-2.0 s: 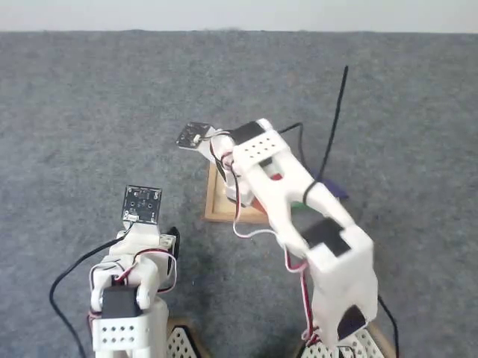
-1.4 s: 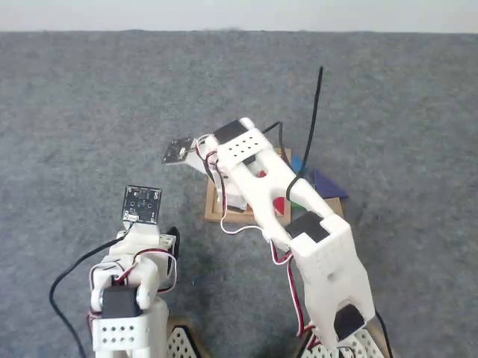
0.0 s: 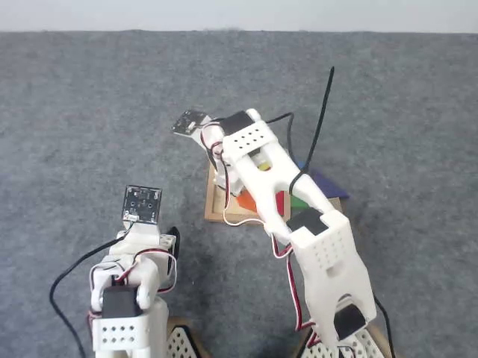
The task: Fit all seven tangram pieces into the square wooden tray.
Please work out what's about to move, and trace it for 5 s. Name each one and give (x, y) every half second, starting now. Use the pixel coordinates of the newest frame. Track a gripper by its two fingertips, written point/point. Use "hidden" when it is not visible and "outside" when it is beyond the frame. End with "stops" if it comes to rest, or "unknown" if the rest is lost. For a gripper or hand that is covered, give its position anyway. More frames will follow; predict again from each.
orange parallelogram: (255, 203) (255, 203) hidden hidden hidden hidden hidden (265, 212) stops
right gripper: (248, 192)/(258, 180) (248, 192)/(258, 180) (250, 202)/(259, 191) (236, 207)/(243, 198) (237, 207)/(245, 198) (245, 210)/(252, 201) (256, 216)/(264, 207) (255, 210)/(263, 201) (284, 192)/(291, 183) (322, 215)/(330, 205) (331, 222)/(342, 208)

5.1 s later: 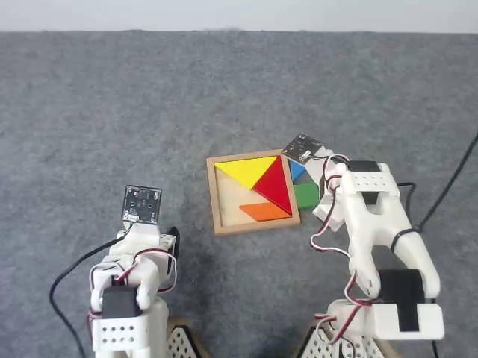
right gripper: (331, 222)/(343, 207) (329, 215)/(343, 198) (330, 216)/(344, 200) (329, 218)/(343, 204) (323, 211)/(336, 196) (316, 203)/(330, 188) (326, 217)/(339, 203) (328, 229)/(343, 214) (328, 233)/(343, 218) (329, 231)/(342, 219) (327, 213)/(341, 203)

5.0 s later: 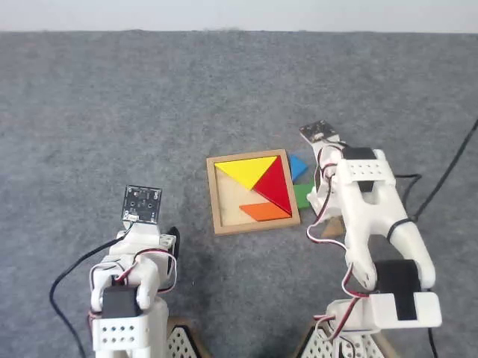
right gripper: (327, 213)/(341, 203) (314, 205)/(331, 195) (321, 225)/(342, 223) (316, 226)/(333, 224) (291, 210)/(308, 209) (267, 194)/(283, 194) (250, 181)/(266, 182) (255, 178)/(271, 180) (243, 171)/(259, 171) (242, 170)/(258, 167) (244, 175)/(260, 170)

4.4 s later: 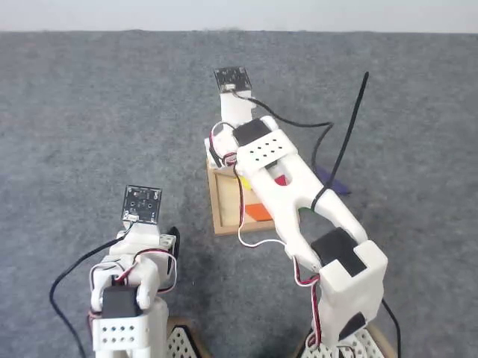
right gripper: (242, 169)/(258, 166) (244, 174)/(259, 170) (246, 179)/(261, 173) (248, 181)/(262, 174) (249, 183)/(264, 175) (251, 184)/(265, 175) (265, 179)/(281, 170) (275, 171)/(291, 163) (281, 190)/(292, 183) (275, 196)/(284, 190) (267, 198)/(275, 192)

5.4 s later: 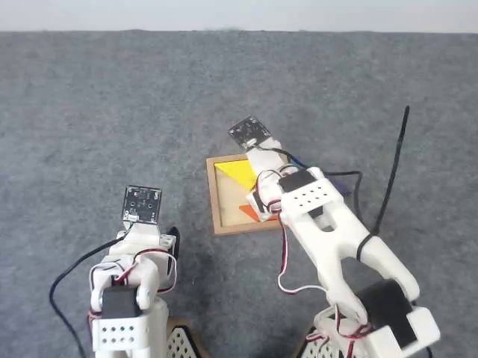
orange parallelogram: (265, 212) (257, 205) (255, 206) (259, 208) (266, 212) stops
small brown triangle: hidden hidden hidden hidden (258, 181) (258, 183) (253, 189) (249, 196) hidden hidden hidden
right gripper: (267, 210)/(273, 204) (262, 204)/(269, 199) (255, 200)/(261, 195) (263, 215)/(270, 210) (276, 212)/(283, 206) (273, 196)/(280, 190) (270, 193)/(276, 187) (266, 190)/(273, 185) (253, 199)/(259, 193) (241, 205)/(248, 199) (244, 207)/(251, 201)

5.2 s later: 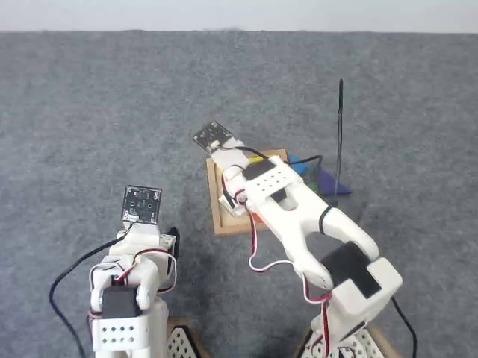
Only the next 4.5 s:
square wooden tray: (252, 191) (254, 194) (258, 195) (262, 196) (267, 198) (267, 198) (262, 194) (258, 191) (255, 189) (252, 188)
large yellow triangle: (248, 169) (249, 172) (252, 174) (256, 175) (259, 176) (259, 176) (257, 172) (256, 168) (255, 167) (254, 165)
large red triangle: hidden hidden hidden hidden hidden (288, 188) (285, 188) (281, 188) (279, 188) (276, 187)
orange parallelogram: (266, 212) (270, 214) (276, 215) (281, 216) (286, 216) (286, 216) (278, 214) (271, 213) (266, 212) (261, 211)
small brown triangle: hidden hidden hidden hidden (275, 205) (275, 205) (268, 202) (261, 200) (258, 198) (254, 197)
green square: (306, 195) hidden hidden hidden hidden hidden hidden hidden hidden (322, 191)
purple triangle: (329, 184) (332, 183) (336, 184) (340, 184) (344, 184) hidden hidden hidden hidden hidden
right gripper: (248, 208)/(255, 202) (243, 192)/(249, 186) (251, 193)/(258, 187) (260, 193)/(267, 187) (269, 193)/(276, 187) (314, 199)/(322, 193) (314, 210)/(328, 201) (309, 210)/(325, 200) (309, 203)/(325, 193) (309, 195)/(326, 186)

